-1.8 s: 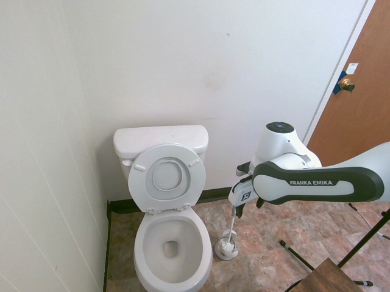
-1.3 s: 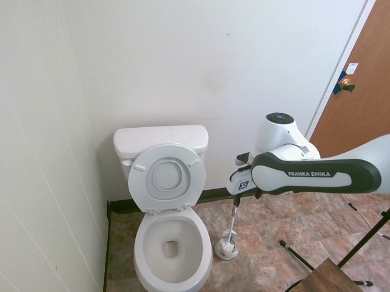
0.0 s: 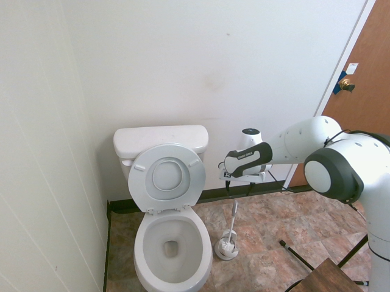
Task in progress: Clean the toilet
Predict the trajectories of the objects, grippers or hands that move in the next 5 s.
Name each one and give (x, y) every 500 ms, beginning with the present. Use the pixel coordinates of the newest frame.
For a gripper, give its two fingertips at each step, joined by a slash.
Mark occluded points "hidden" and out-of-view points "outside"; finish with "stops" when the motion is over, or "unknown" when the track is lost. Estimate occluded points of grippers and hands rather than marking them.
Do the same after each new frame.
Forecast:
white toilet brush: (230, 232) (230, 232) (230, 232) (230, 232) (230, 232) (230, 232) (230, 232) (230, 232) (231, 232) (233, 232) (238, 229)
robot gripper: (229, 195)/(247, 196) (228, 196)/(245, 198) (227, 200)/(244, 203) (227, 203)/(243, 207) (226, 207)/(242, 212) (226, 209)/(241, 213) (228, 210)/(239, 213) (230, 211)/(236, 213) (232, 212)/(236, 213) (235, 213)/(238, 213) (241, 208)/(245, 209)

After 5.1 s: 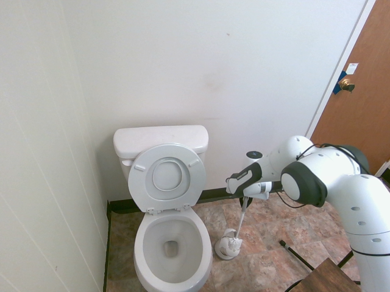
white toilet brush: (239, 229) (249, 218) (234, 210) (215, 203) (189, 206) (177, 220) (169, 225) (160, 228) (162, 236) (164, 243) (171, 239)
robot gripper: (242, 207)/(246, 208) (253, 196)/(258, 197) (239, 187)/(244, 187) (221, 179)/(226, 179) (193, 183)/(198, 183) (179, 201)/(184, 201) (167, 207)/(173, 207) (156, 213)/(161, 212) (155, 222)/(161, 221) (155, 231)/(161, 230) (164, 225)/(169, 224)

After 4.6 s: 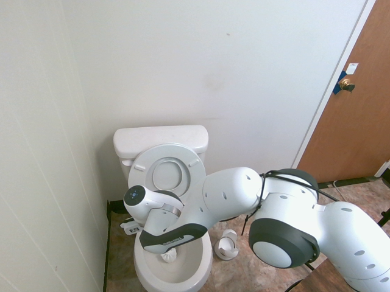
white toilet brush: (165, 245) (173, 237) (182, 230) (179, 223) (166, 224) (169, 219) (185, 210) (200, 201) (214, 203) (229, 205) (236, 210)
robot gripper: (155, 233)/(161, 232) (166, 224)/(171, 223) (176, 214)/(182, 214) (173, 206)/(179, 206) (159, 207)/(164, 206) (163, 200)/(169, 199) (180, 189)/(186, 188) (198, 178)/(203, 177) (213, 181)/(218, 180) (229, 185)/(234, 185) (237, 191)/(242, 191)

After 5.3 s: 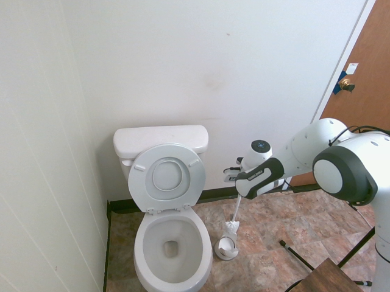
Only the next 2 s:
white toilet brush: (236, 213) (237, 223) (235, 228) (234, 231) (232, 232)
robot gripper: (238, 195)/(243, 196) (240, 205)/(245, 205) (239, 211)/(243, 211) (237, 214)/(241, 214) (235, 213)/(239, 214)

